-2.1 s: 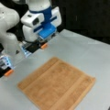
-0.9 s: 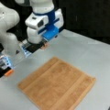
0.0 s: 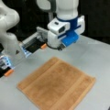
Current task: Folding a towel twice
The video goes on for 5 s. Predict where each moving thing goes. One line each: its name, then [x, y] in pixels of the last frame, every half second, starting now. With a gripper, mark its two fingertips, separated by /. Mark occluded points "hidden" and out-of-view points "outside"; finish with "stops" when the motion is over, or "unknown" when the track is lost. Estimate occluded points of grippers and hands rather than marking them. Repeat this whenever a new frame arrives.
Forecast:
gripper: [61, 50]/[73, 43] [70, 54]/[82, 48] [72, 58]/[85, 53] [75, 62]/[89, 58] [80, 68]/[94, 63] [83, 69]/[96, 65] [85, 72]/[99, 69] [86, 76]/[99, 72] [86, 79]/[100, 76] [87, 80]/[100, 77] [86, 80]/[99, 77]

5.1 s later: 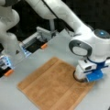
brown towel: [56, 85] [56, 85] [56, 85] [56, 85] [57, 85] [57, 86] [57, 86] [57, 85] [55, 84] [53, 83] [51, 82]
gripper: [86, 81]/[99, 77] [85, 81]/[98, 77] [87, 83]/[100, 79] [87, 83]/[100, 80] [87, 83]/[100, 79] [90, 83]/[95, 82] [92, 82]/[93, 82] [90, 76]/[91, 76] [87, 70]/[88, 70] [79, 62]/[79, 62] [73, 61]/[74, 61]

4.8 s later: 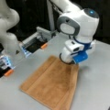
brown towel: [52, 82] [50, 82] [49, 81] [49, 80] [48, 80] [47, 79] [46, 78] [45, 76] [45, 76] [46, 77] [46, 77]
gripper: [75, 61]/[76, 61] [71, 60]/[72, 60] [68, 58]/[68, 58] [63, 57]/[63, 57] [60, 57]/[61, 57] [60, 56]/[61, 56] [56, 54]/[57, 53] [51, 52]/[51, 52] [51, 52]/[52, 52] [53, 54]/[55, 54] [50, 56]/[59, 53]

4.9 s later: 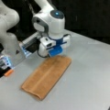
gripper: [51, 56]/[58, 53] [48, 53]/[59, 50] [52, 51]/[64, 47] [60, 54]/[71, 50] [63, 54]/[74, 51] [62, 56]/[73, 53] [62, 57]/[72, 54] [62, 59]/[73, 56] [62, 60]/[73, 57] [63, 61]/[73, 58] [63, 61]/[74, 59]

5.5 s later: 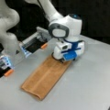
brown towel: [46, 77] [46, 77] [46, 77] [47, 76] [47, 76] [46, 77] [45, 78] [43, 79] [42, 81] [41, 83] [40, 84]
gripper: [62, 62]/[73, 60] [63, 64]/[73, 61] [65, 63]/[72, 62] [68, 63]/[69, 62] [67, 59]/[68, 59] [64, 58]/[64, 58] [60, 60]/[61, 60] [54, 62]/[55, 61] [51, 65]/[52, 64] [46, 70]/[47, 69] [44, 76]/[44, 75]

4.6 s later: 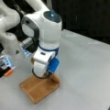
brown towel: [40, 83] [39, 85] [38, 86] [38, 87] [38, 88] [38, 88] [39, 88] stops
gripper: [46, 71]/[46, 70] [44, 78]/[44, 77] [42, 88]/[42, 87] [43, 97]/[43, 96] [42, 100]/[42, 99] [39, 100]/[40, 99] [37, 105]/[39, 95] [35, 106]/[39, 91] [34, 98]/[39, 83] [40, 90]/[46, 77] [46, 72]/[53, 61]

